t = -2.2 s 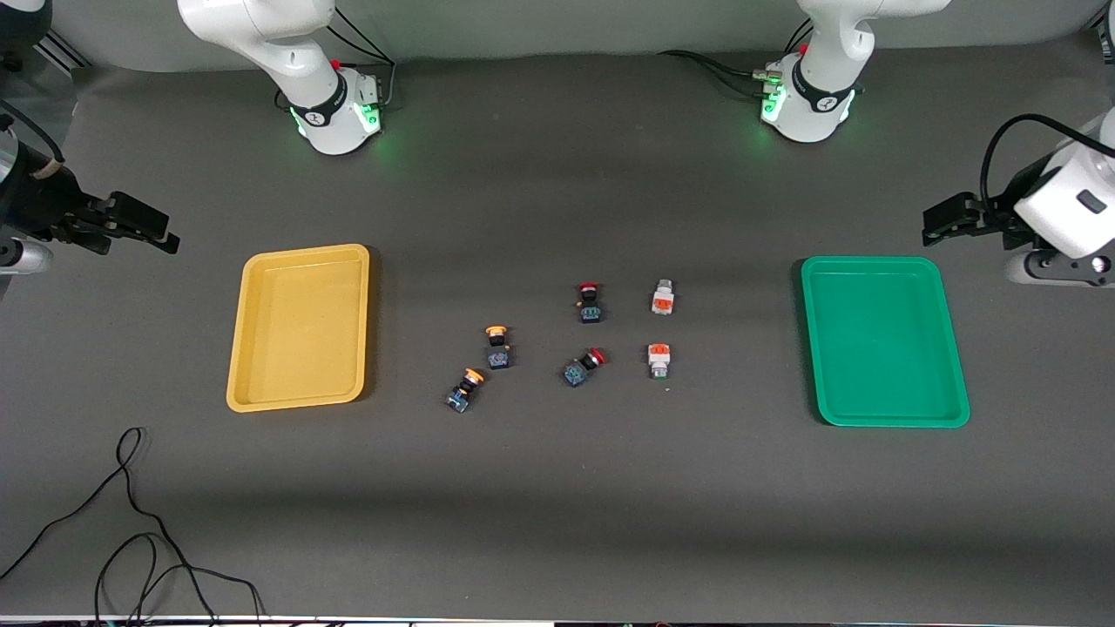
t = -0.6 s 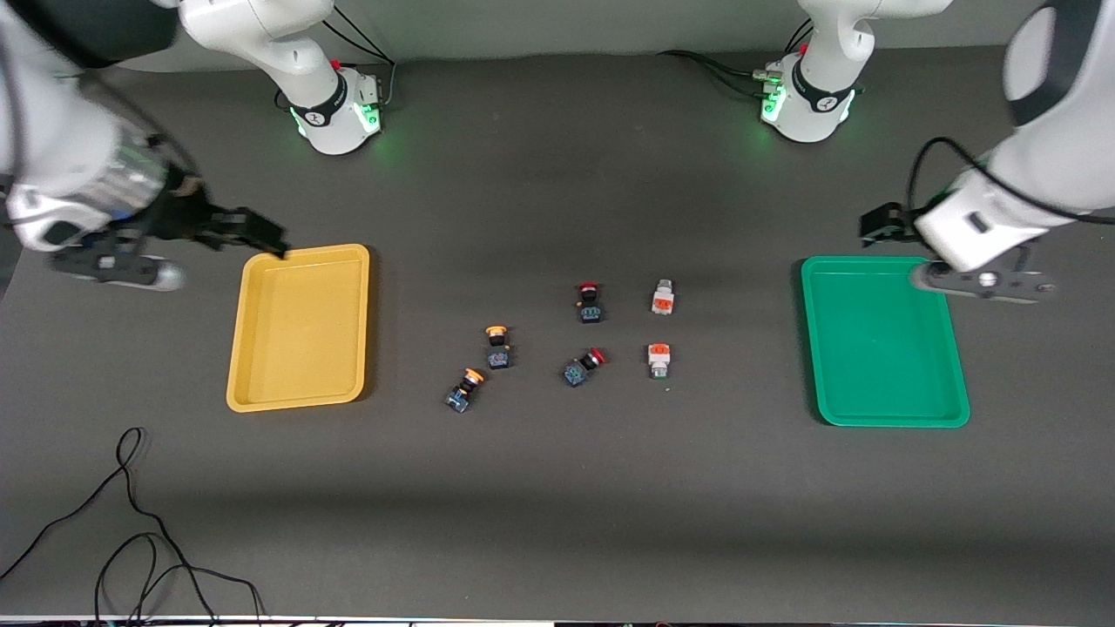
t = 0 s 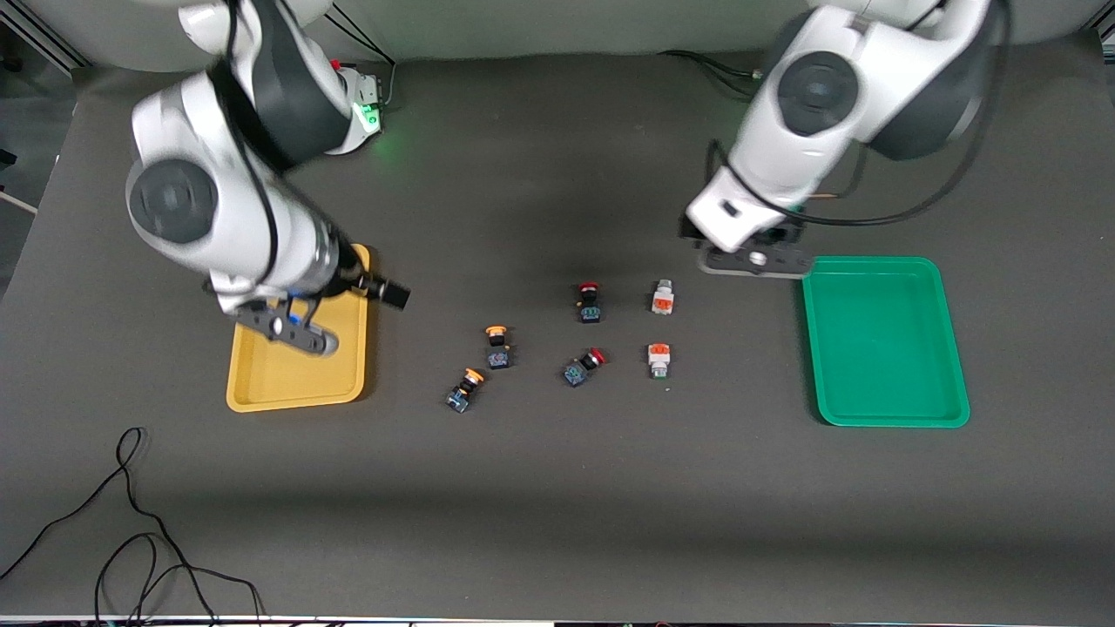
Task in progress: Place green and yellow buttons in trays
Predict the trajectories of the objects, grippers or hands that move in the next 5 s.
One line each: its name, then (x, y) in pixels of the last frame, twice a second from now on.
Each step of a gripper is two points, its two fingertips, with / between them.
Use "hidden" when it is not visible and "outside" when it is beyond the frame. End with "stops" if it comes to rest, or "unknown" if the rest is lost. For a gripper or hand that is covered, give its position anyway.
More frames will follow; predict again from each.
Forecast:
white button with orange band: (662, 298) (662, 298) hidden hidden hidden hidden hidden (861, 343) stops
robot's left gripper: (700, 244)/(761, 246) (656, 250)/(713, 254) (641, 289)/(688, 292) (639, 293)/(680, 296) (652, 301)/(671, 301) (704, 297)/(727, 295) (888, 310)/(912, 307) (854, 340)/(874, 339) (857, 343)/(898, 341) (901, 336)/(961, 334) (729, 339)/(785, 336)
robot's right gripper: (345, 278)/(399, 299) (378, 340)/(424, 364) (418, 373)/(455, 400) (445, 379)/(471, 400) (454, 394)/(455, 395) (437, 393)/(453, 409) (439, 378)/(469, 414) (455, 371)/(484, 404) (463, 387)/(472, 398) (456, 400)/(457, 401) (446, 390)/(463, 413)

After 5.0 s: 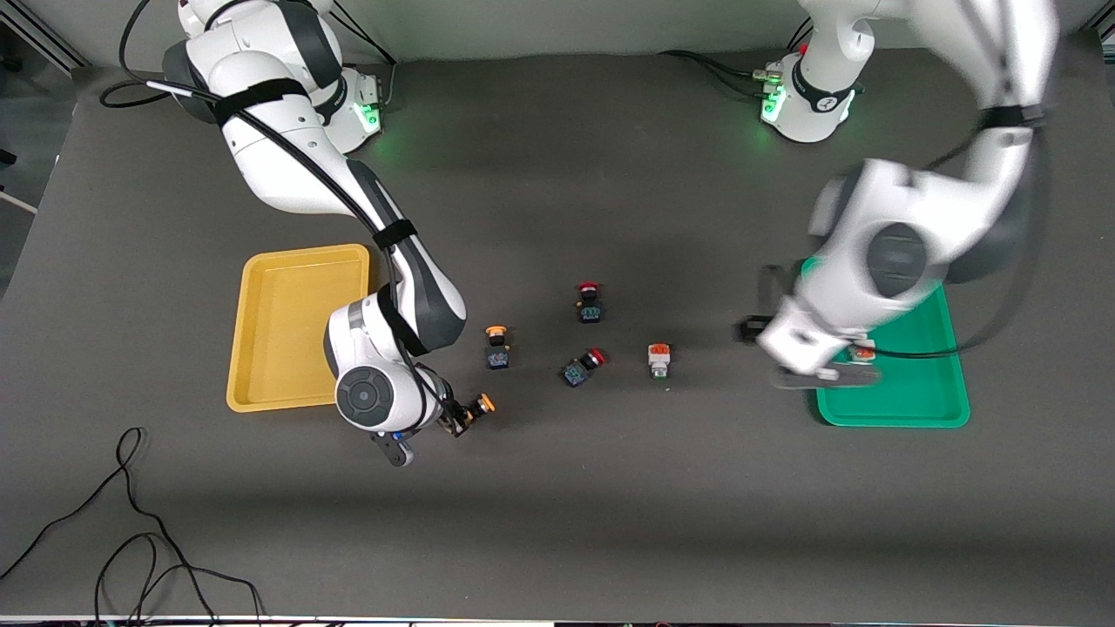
white button with orange band: (659, 361) (659, 361) hidden hidden hidden (840, 342) (945, 347) (908, 347) stops
yellow-capped black button: (472, 411) (472, 411) (472, 411) (453, 404) (377, 364) (299, 323) (285, 321) (291, 326) hidden (291, 326) (291, 326)
robot's left gripper: (748, 340)/(805, 337) (632, 332)/(682, 329) (632, 354)/(677, 350) (646, 358)/(666, 356) (684, 349)/(706, 344) (866, 330)/(891, 327) (931, 337)/(953, 336) (903, 339)/(935, 340) (969, 319)/(1029, 322) (1018, 259)/(1090, 266) (941, 234)/(1016, 241)
robot's right gripper: (447, 390)/(462, 411) (434, 399)/(456, 440) (454, 396)/(473, 436) (459, 404)/(467, 419) (363, 366)/(375, 380) (285, 315)/(300, 323) (276, 326)/(291, 328) (272, 331)/(314, 340) (400, 334)/(442, 358) (460, 333)/(500, 354) (478, 334)/(515, 355)

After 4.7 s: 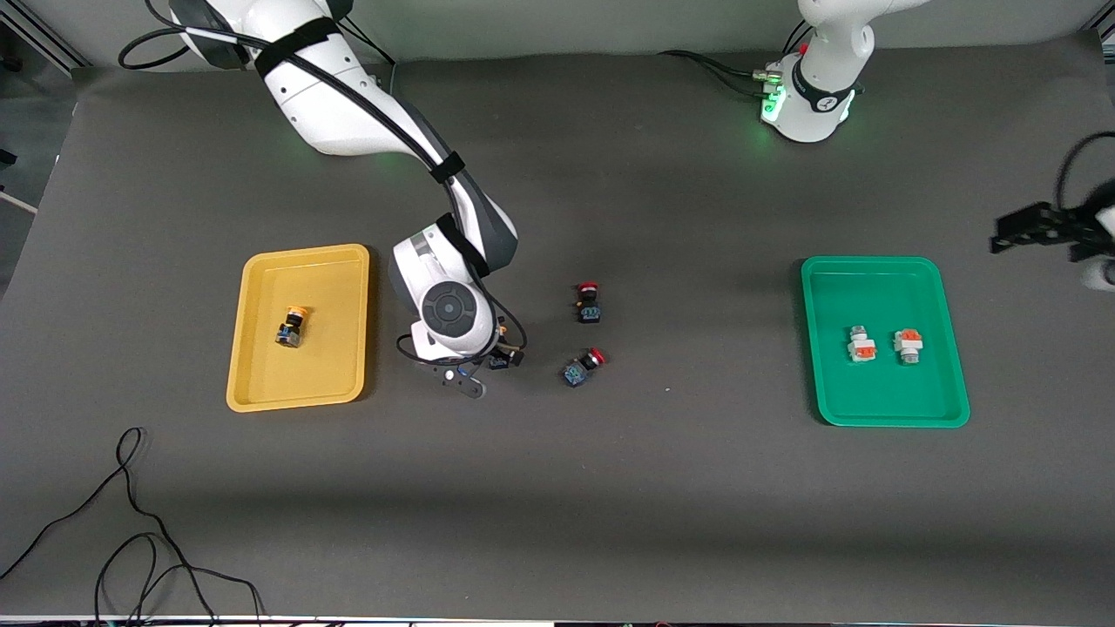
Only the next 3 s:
yellow-capped black button: (498, 347) hidden (449, 362) (330, 340) (317, 310) (321, 312) (324, 315)
robot's left gripper: (994, 246)/(1068, 254) (938, 226)/(1014, 232) stops
robot's right gripper: (468, 334)/(508, 355) (482, 340)/(510, 356) (445, 362)/(460, 373) (320, 344)/(339, 351) (310, 310)/(328, 314) (281, 318)/(319, 323) (157, 311)/(207, 316)

